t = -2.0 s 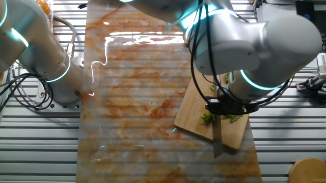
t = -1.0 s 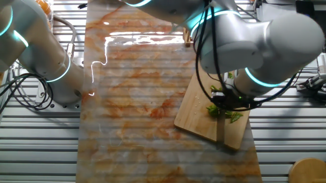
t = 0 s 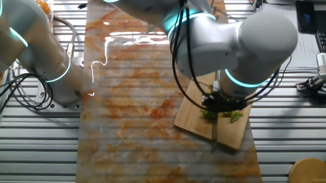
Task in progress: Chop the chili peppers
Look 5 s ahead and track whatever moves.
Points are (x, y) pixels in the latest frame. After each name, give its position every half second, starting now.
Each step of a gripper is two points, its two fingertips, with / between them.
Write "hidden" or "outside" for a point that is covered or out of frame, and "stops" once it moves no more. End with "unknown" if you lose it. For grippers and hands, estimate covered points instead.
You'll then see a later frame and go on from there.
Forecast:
steel cleaver: (215, 116) (215, 122) (219, 119) (223, 114) (226, 109) (220, 103) (215, 103) (211, 104) stops
gripper: (215, 112)/(215, 112) (215, 115)/(215, 115) (216, 114)/(216, 114) (223, 107)/(223, 108) (226, 104)/(226, 104) (221, 99)/(221, 99) (216, 102)/(216, 102) (213, 106)/(213, 106) (215, 106)/(215, 107) stops

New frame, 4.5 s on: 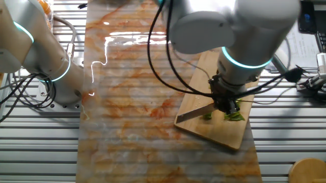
steel cleaver: (212, 108) (212, 107) (211, 106) (209, 105) (200, 105) (208, 106) (206, 107) (206, 108) (207, 108) (208, 109) (210, 109)
gripper: (217, 107)/(217, 107) (217, 107)/(217, 107) (218, 107)/(218, 107) (215, 106)/(215, 106) (207, 108)/(207, 108) (211, 108)/(211, 108) (209, 110)/(209, 110) (206, 110)/(206, 110) (209, 109)/(209, 110) (210, 112)/(210, 112) (210, 112)/(210, 112)

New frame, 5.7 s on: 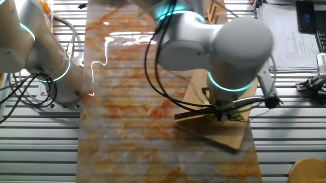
steel cleaver: (213, 109) (212, 94) (220, 69) (229, 42) (235, 28) (234, 27) (231, 18) (223, 9) (213, 11) (208, 14) (207, 18)
gripper: (216, 110)/(216, 111) (216, 99)/(217, 99) (225, 71)/(225, 71) (233, 45)/(233, 45) (241, 31)/(241, 31) (240, 32)/(240, 32) (235, 17)/(235, 17) (219, 14)/(219, 14) (215, 15)/(215, 15) (210, 17)/(210, 17) (212, 21)/(212, 21)

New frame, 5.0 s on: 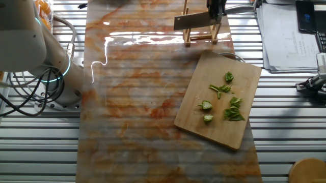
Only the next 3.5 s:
steel cleaver: (207, 18) (207, 22) (207, 23) (207, 24) (207, 26) (206, 30) (206, 29) (205, 26)
gripper: (212, 21)/(212, 21) (212, 25)/(212, 25) (212, 26)/(212, 26) (212, 27)/(212, 27) (211, 29)/(211, 29) (211, 27)/(211, 31) (214, 27)/(215, 31) (223, 26)/(223, 29)

